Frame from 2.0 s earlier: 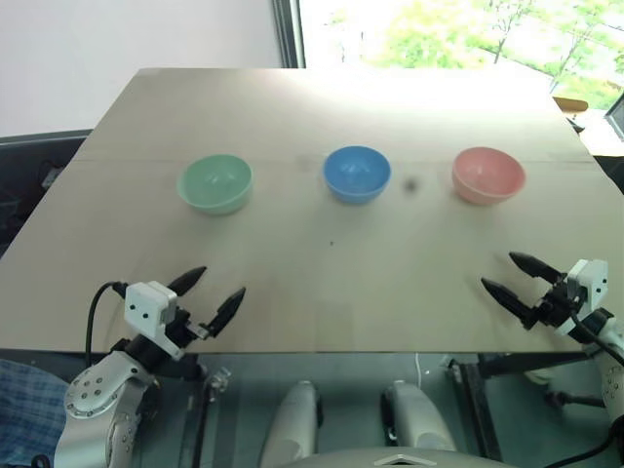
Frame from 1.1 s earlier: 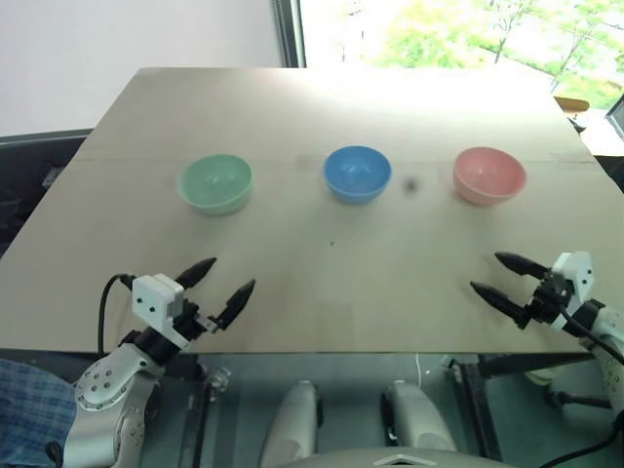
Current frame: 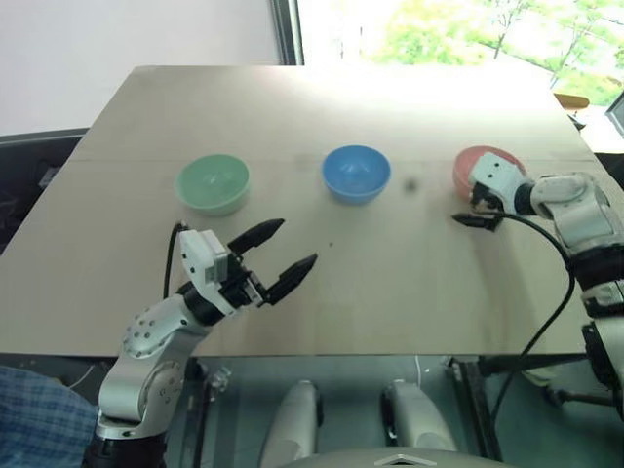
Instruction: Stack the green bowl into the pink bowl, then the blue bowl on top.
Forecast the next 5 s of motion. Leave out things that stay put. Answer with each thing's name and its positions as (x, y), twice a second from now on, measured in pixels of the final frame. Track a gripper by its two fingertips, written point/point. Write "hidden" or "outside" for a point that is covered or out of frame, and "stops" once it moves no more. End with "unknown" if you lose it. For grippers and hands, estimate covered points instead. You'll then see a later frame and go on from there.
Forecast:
pink bowl: (488, 175) (491, 173) (448, 183) (358, 237) (352, 255) stops
green bowl: (215, 183) (215, 183) (215, 183) (215, 183) (215, 183) (215, 183) (213, 171) (215, 165) stops
left gripper: (285, 219)/(317, 254) (288, 229)/(321, 264) (277, 229)/(311, 262) (253, 232)/(286, 262) (253, 233)/(286, 263) (249, 225)/(281, 254) (208, 192)/(243, 218) (225, 185)/(259, 218) (223, 173)/(255, 209) (213, 164)/(246, 202) (226, 174)/(244, 198)
right gripper: (471, 181)/(451, 216) (472, 186)/(466, 198) (442, 200)/(428, 213) (363, 265)/(357, 281) (346, 245)/(354, 299) (394, 194)/(382, 243) (448, 173)/(434, 219) (449, 178)/(435, 227) (444, 179)/(431, 228) (442, 175)/(430, 225) (445, 172)/(431, 222)

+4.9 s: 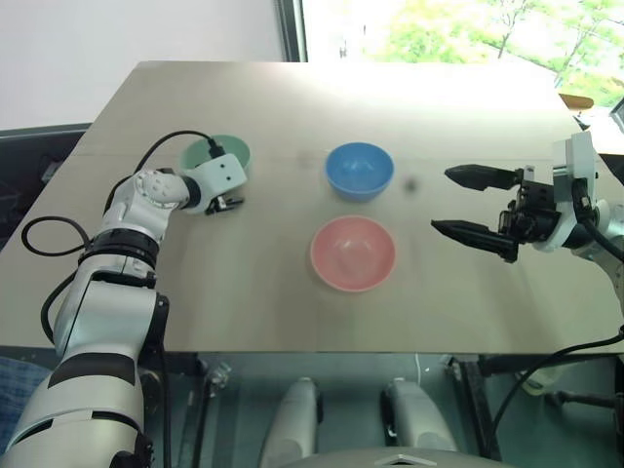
pink bowl: (352, 255) (352, 255) (352, 255) (353, 247) (355, 241) (354, 248) (352, 254) stops
green bowl: (215, 165) (220, 159) (336, 173) (351, 214) (358, 232) (355, 240) (352, 249) stops
blue bowl: (357, 174) (357, 174) (357, 174) (357, 174) (357, 174) (357, 174) (357, 174) (354, 166) (360, 155) (364, 159) (368, 227)
left gripper: (223, 173)/(244, 200) (236, 178)/(247, 191) (325, 202)/(331, 216) (356, 221)/(346, 246) (339, 214)/(325, 251) (258, 192)/(261, 219) (177, 170)/(197, 187) (161, 185)/(183, 202) (163, 186)/(185, 204) (180, 183)/(200, 202) (210, 175)/(227, 196)
right gripper: (445, 173)/(431, 222) (447, 172)/(432, 221) (443, 176)/(429, 225) (442, 178)/(428, 227) (433, 175)/(419, 222) (411, 163)/(397, 208) (389, 151)/(376, 193) (362, 168)/(353, 194) (360, 175)/(353, 185) (367, 188)/(362, 199) (385, 252)/(390, 271)

